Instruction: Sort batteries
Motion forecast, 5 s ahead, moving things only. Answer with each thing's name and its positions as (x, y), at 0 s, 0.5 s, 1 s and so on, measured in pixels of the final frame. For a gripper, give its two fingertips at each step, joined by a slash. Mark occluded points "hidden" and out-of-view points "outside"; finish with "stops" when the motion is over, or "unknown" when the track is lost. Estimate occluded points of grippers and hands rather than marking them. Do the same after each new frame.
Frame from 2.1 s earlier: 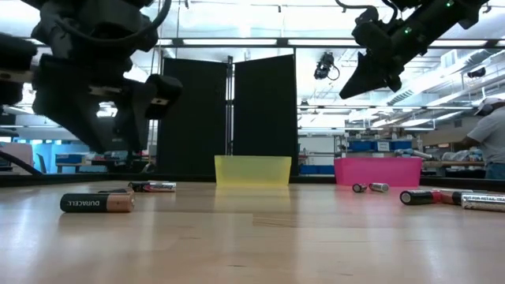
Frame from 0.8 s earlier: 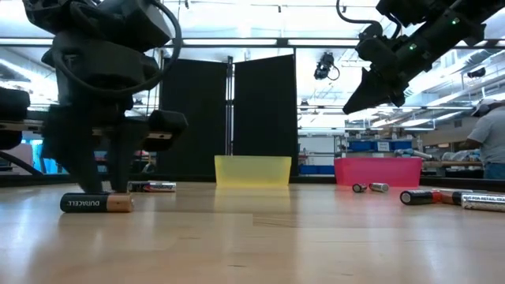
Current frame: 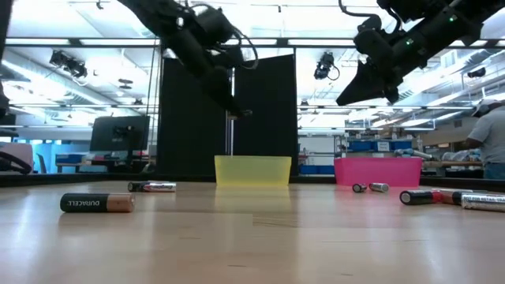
small black and copper battery: (241, 114) (246, 167) (248, 175) (250, 181) stops
black and red battery: (421, 197) (421, 197) (421, 197) (421, 197) (421, 197) (421, 197) (421, 197) (421, 197) (419, 197) (306, 136) (234, 49)
robot's left gripper: (240, 117)/(240, 117) (252, 158)/(253, 158) (249, 166)/(250, 165) (254, 154)/(255, 154) (256, 118)/(256, 118) (217, 72)/(217, 72) (195, 58)/(195, 57) (195, 60)/(194, 60) (195, 62)/(195, 61) (199, 70)/(199, 70) (207, 68)/(203, 62)
robot's right gripper: (338, 104)/(338, 104) (336, 101)/(336, 101) (336, 102)/(336, 102) (336, 101)/(336, 102) (332, 94)/(333, 94) (338, 111)/(337, 111) (411, 160)/(396, 161) (422, 190)/(401, 187) (420, 206)/(406, 204) (303, 145)/(300, 144) (229, 39)/(230, 41)

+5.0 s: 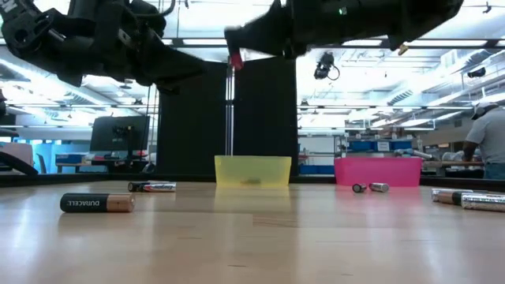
black and red battery: (234, 49) (233, 23) (234, 23) (197, 25) (159, 27) hidden hidden hidden hidden hidden hidden
robot's left gripper: (207, 68)/(203, 62) (239, 49)/(231, 35) (243, 33)/(239, 25) (242, 45)/(240, 42) (188, 45)/(184, 42) (7, 42)/outside outside outside outside outside (63, 87)/(62, 87)
robot's right gripper: (229, 39)/(230, 41) (229, 14)/(230, 17) (229, 13)/(230, 16) (234, 9)/(241, 19) (255, 46)/(257, 47) (254, 74)/(254, 74) (256, 79)/(256, 79) (256, 79)/(256, 80) (257, 83)/(257, 83) stops

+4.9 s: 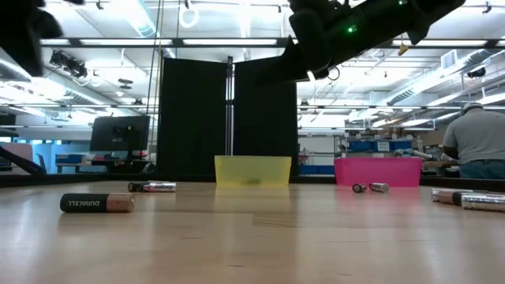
silver Energizer battery: (159, 187) (159, 187) (159, 187) (157, 187) (156, 188) (148, 192) (97, 191) (35, 190) hidden hidden hidden
robot's left gripper: (43, 76)/(43, 76) (137, 125)/(137, 125) (162, 158)/(161, 158) (168, 174)/(163, 175) (164, 188)/(159, 189) (200, 167)/(200, 167) (179, 170)/(174, 166) (69, 171)/(58, 169) (72, 172)/(66, 173) (63, 166)/(58, 168) (49, 129)/(49, 129)
robot's right gripper: (258, 82)/(258, 82) (262, 87)/(262, 87) (262, 87)/(262, 87) (264, 91)/(264, 91) (264, 93)/(265, 94) (278, 106)/(278, 107) (280, 110)/(281, 110) (280, 110)/(280, 110) (280, 110)/(280, 110) (269, 118)/(269, 118) (264, 115)/(264, 115)

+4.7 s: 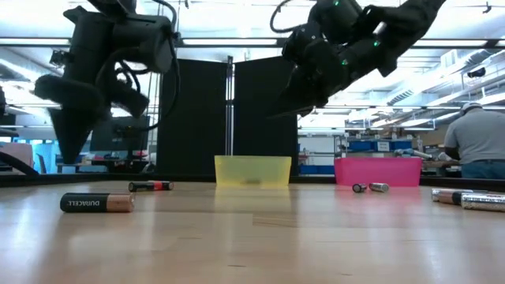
silver Energizer battery: hidden hidden hidden hidden hidden hidden (40, 188) (48, 188) stops
robot's left gripper: (69, 161)/(69, 161) (4, 123)/(5, 123) outside outside outside (17, 169)/(17, 170) (42, 192)/(42, 193) (106, 167)/(108, 168) (84, 145)/(86, 146) (46, 159)/(54, 163) (30, 181)/(38, 186)
robot's right gripper: (263, 114)/(263, 114) (264, 114)/(264, 114) (269, 116)/(269, 116) (275, 120)/(274, 120) (276, 122)/(276, 122) (276, 122)/(276, 122) (278, 124)/(278, 125) (279, 123)/(279, 123) (285, 126)/(285, 127) stops

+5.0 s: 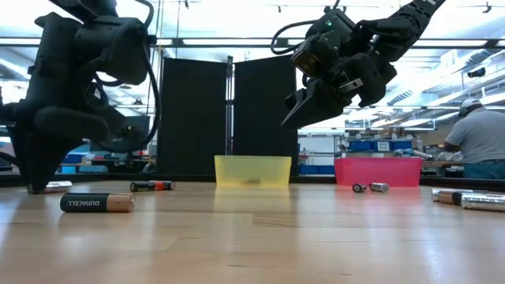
silver Energizer battery: (50, 187) (63, 187) (79, 187) (97, 186) (114, 185) (114, 185) (112, 184) (144, 163) (216, 117) (236, 73) (241, 55)
robot's left gripper: (28, 181)/(37, 187) (22, 190)/(31, 196) (61, 179)/(69, 181) (86, 183)/(107, 185) (106, 181)/(126, 182) (94, 188)/(114, 190) (96, 191)/(101, 191) (128, 165)/(131, 165) (220, 120)/(221, 118) (238, 80)/(238, 78) (241, 66)/(241, 63)
robot's right gripper: (285, 125)/(284, 126) (284, 124)/(283, 124) (284, 124)/(283, 124) (285, 125)/(285, 125) (286, 124)/(285, 124) (286, 125)/(286, 125) (286, 124)/(285, 124) (283, 117)/(282, 117) (271, 94)/(271, 95) (253, 56)/(253, 63) (249, 38)/(249, 50)

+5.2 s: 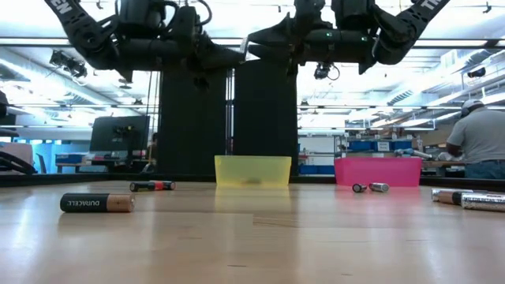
silver Energizer battery: (243, 50) (248, 51) (252, 52) (284, 82) (348, 140) hidden hidden hidden hidden hidden hidden
robot's left gripper: (244, 60)/(244, 57) (254, 57)/(254, 54) (254, 67)/(254, 62) (247, 90)/(249, 86) (231, 78)/(233, 75) (221, 72)/(224, 70) (218, 72)/(222, 71) (218, 73)/(221, 72) (222, 66)/(224, 64) stops
robot's right gripper: (249, 37)/(249, 48) (249, 33)/(249, 42) (249, 40)/(250, 44) (271, 74)/(273, 76) (346, 137)/(349, 137) (356, 165)/(359, 165) (361, 178)/(366, 177) (357, 150)/(364, 149) (342, 117)/(343, 117) (383, 126)/(383, 126) (461, 163)/(458, 167)

